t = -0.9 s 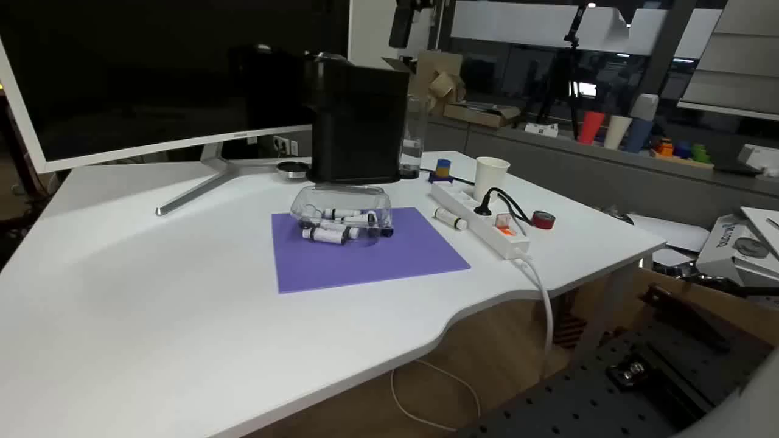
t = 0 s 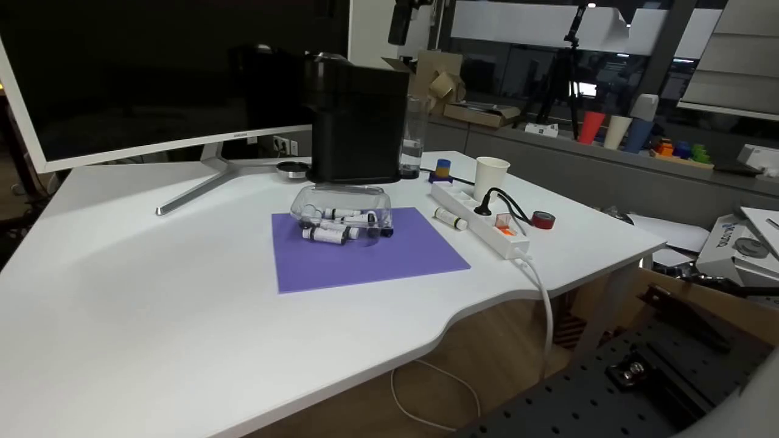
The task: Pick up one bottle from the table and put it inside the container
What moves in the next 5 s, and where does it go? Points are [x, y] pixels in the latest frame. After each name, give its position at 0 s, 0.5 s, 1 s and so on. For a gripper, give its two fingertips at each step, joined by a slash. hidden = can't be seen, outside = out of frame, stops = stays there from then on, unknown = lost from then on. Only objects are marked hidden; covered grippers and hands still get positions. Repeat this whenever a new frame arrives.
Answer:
black robot gripper: [397, 47]/[405, 44] [412, 76]/[427, 75] [426, 104]/[449, 107] [432, 126]/[456, 125] [436, 146]/[462, 142] [439, 167]/[467, 159] [435, 187]/[462, 178] [431, 206]/[457, 196] [426, 218]/[448, 206] [427, 219]/[442, 210] [425, 207]/[434, 201]

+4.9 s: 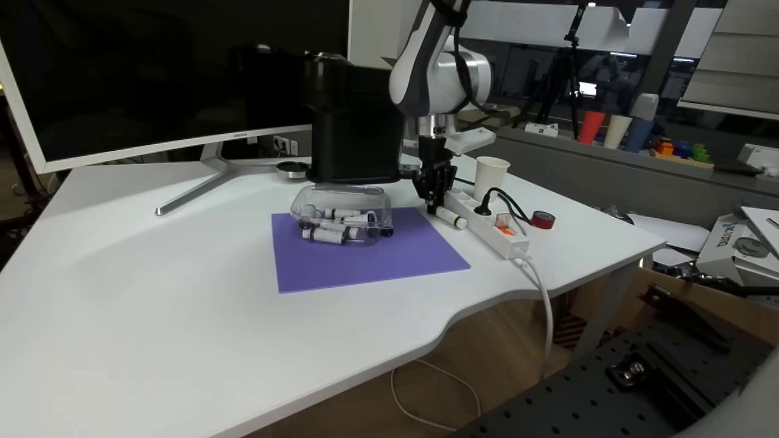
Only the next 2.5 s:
small white bottle: [449, 217] [424, 192] [394, 190] [362, 199] [351, 211] [355, 219]
black robot gripper: [432, 214]/[441, 208] [406, 189]/[415, 183] [375, 186]/[385, 180] [343, 194]/[352, 189] [332, 198]/[349, 191] [337, 198]/[360, 189]

